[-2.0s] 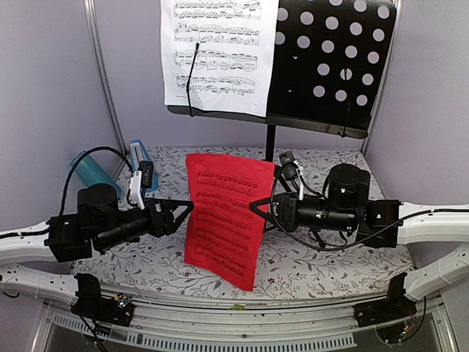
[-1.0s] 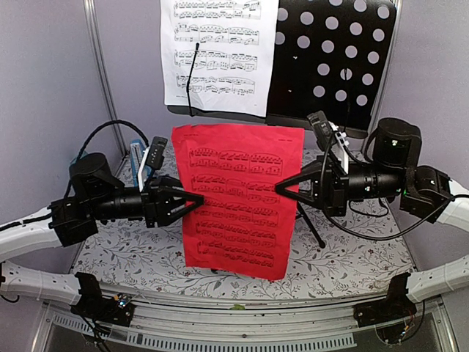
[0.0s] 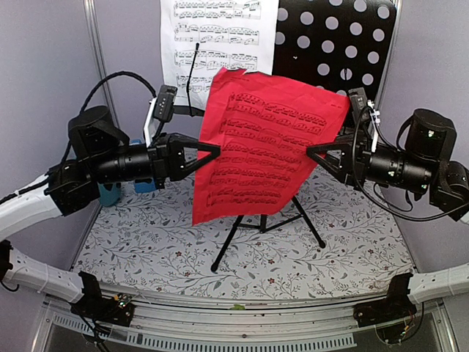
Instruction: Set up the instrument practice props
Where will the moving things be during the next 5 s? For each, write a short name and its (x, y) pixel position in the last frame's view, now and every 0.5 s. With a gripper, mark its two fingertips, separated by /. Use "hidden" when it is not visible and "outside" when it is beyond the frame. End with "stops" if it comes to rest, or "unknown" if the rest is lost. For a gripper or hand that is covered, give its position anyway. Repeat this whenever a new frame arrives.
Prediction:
red sheet music: (261, 144) (281, 152) (273, 120) (265, 87) (264, 52) (266, 41) (277, 40) (287, 40) (286, 42) stops
robot's left gripper: (220, 150)/(220, 150) (242, 149)/(242, 149) (234, 142)/(234, 142) (205, 82)/(205, 82) (217, 46)/(217, 46) (224, 23)/(224, 23) (237, 29)/(237, 29) (245, 30)/(245, 30) stops
robot's right gripper: (307, 150)/(310, 146) (359, 112)/(363, 112) (349, 108)/(353, 109) (350, 95)/(357, 98) (347, 94)/(357, 99) (343, 92)/(347, 98) (338, 96)/(338, 97) (335, 101)/(336, 101) (337, 107)/(338, 106) (334, 127)/(337, 122) (339, 105)/(343, 101)

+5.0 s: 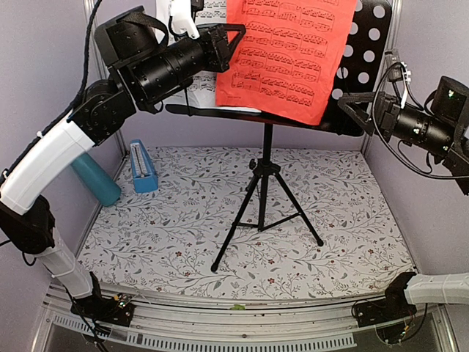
red sheet music: (286, 44) (287, 44) (283, 42) (283, 42) (292, 47) (298, 47) (309, 49) (319, 49) (326, 48) stops
robot's left gripper: (243, 30)/(243, 30) (244, 30)/(244, 30) (240, 30)/(240, 30) (240, 31)/(240, 31) (245, 30)/(245, 30) (254, 29)/(254, 29) (265, 35)/(265, 35) (276, 33)/(276, 33) (282, 33)/(282, 33) (286, 41)/(286, 41) (283, 30)/(283, 30)
robot's right gripper: (339, 101)/(343, 98) (342, 89)/(344, 89) (345, 90)/(345, 90) (347, 95)/(347, 95) (352, 99)/(352, 99) (354, 98)/(354, 98) (356, 98)/(356, 98) (351, 91)/(351, 91) (350, 88)/(350, 88) stops

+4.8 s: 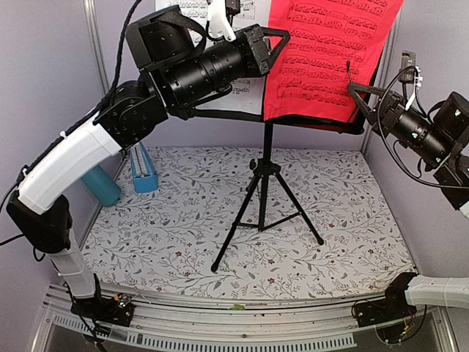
robot's left gripper: (286, 36)/(286, 36) (286, 33)/(286, 33) (290, 42)/(290, 42) (288, 39)/(288, 39) (286, 40)/(290, 39) (284, 40)/(292, 38) (280, 39)/(294, 37) (257, 27)/(268, 24) (243, 65)/(254, 66) (219, 161)/(229, 171) (205, 217)/(229, 225)
robot's right gripper: (349, 86)/(349, 86) (345, 84)/(346, 84) (341, 81)/(341, 81) (341, 80)/(341, 80) (340, 80)/(341, 81) (339, 80)/(342, 81) (340, 80)/(343, 81) (347, 78)/(350, 79) (361, 85)/(367, 87) (347, 158)/(361, 159) (319, 198)/(337, 201)

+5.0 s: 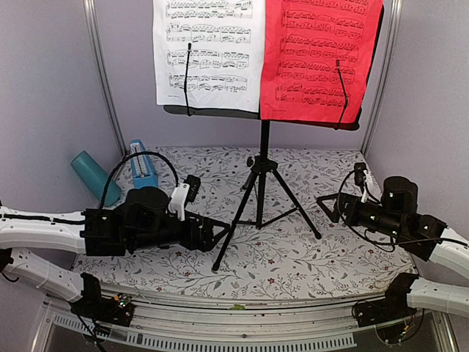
red sheet music: (320, 49) (320, 49) (319, 49) (311, 43) (302, 35) (294, 30) stops
black music stand: (267, 120) (267, 120) (267, 120) (264, 111) (262, 98) (258, 92) stops
white sheet music: (210, 43) (210, 43) (210, 43) (210, 38) (212, 29) (210, 24) stops
robot's left gripper: (205, 220)/(229, 227) (202, 244)/(229, 251) (207, 245)/(234, 250) (209, 225)/(235, 228) (211, 204)/(236, 204) (215, 192)/(238, 192) (217, 189)/(240, 188) (195, 176)/(219, 175) (139, 157)/(165, 148) (119, 145)/(142, 137) (125, 153)/(147, 149)
robot's right gripper: (318, 200)/(336, 203) (306, 221)/(327, 225) (295, 228)/(316, 231) (292, 210)/(313, 215) (285, 192)/(306, 197) (282, 179)/(302, 184) (282, 175)/(301, 181) (278, 172)/(299, 177) (292, 182)/(310, 184) stops

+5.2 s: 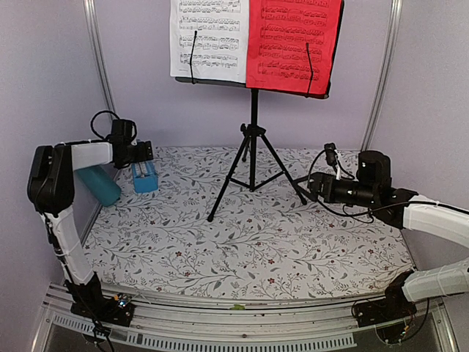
blue metronome: (144, 169) (143, 167) (149, 171) (173, 195) (203, 225) (216, 237) (218, 237) (219, 238) (220, 238) (223, 229) (232, 200)
robot's left gripper: (129, 157)/(150, 153) (130, 159)/(148, 156) (135, 162)/(151, 160) (154, 183)/(173, 181) (196, 209)/(216, 215) (208, 221)/(228, 228) (213, 216)/(239, 229) (209, 218)/(230, 233) (214, 218)/(233, 232) (217, 216)/(233, 226) (228, 170)/(247, 182)
robot's right gripper: (293, 184)/(308, 186) (296, 181)/(311, 182) (296, 181)/(311, 179) (289, 192)/(303, 191) (284, 212)/(297, 207) (288, 214)/(301, 207) (288, 215)/(302, 205) (291, 212)/(304, 201) (290, 214)/(303, 203) (289, 216)/(302, 205) (271, 220)/(285, 201)

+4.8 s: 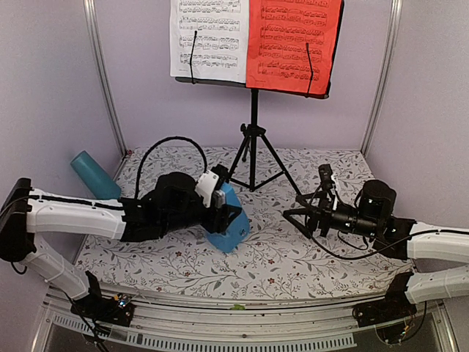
blue metronome: (226, 219) (241, 171) (249, 163) (250, 162) (247, 164) (245, 166) (243, 167) (237, 170) (235, 165) (232, 162) (225, 155)
robot's left gripper: (222, 198)/(239, 210) (232, 147)/(252, 160) (249, 130)/(272, 145) (250, 135)/(273, 151) (248, 138)/(271, 154) (245, 142)/(268, 158) (244, 143)/(267, 159) (235, 149)/(258, 164) (227, 139)/(250, 155) (217, 140)/(241, 159) (208, 140)/(234, 161)
robot's right gripper: (284, 215)/(296, 200) (271, 205)/(289, 186) (275, 190)/(297, 175) (262, 193)/(282, 179) (259, 187)/(273, 178) (262, 184)/(270, 179) (263, 184)/(263, 184) (259, 188)/(259, 188) (255, 181)/(255, 181) (259, 171)/(259, 172) (255, 162)/(255, 162)

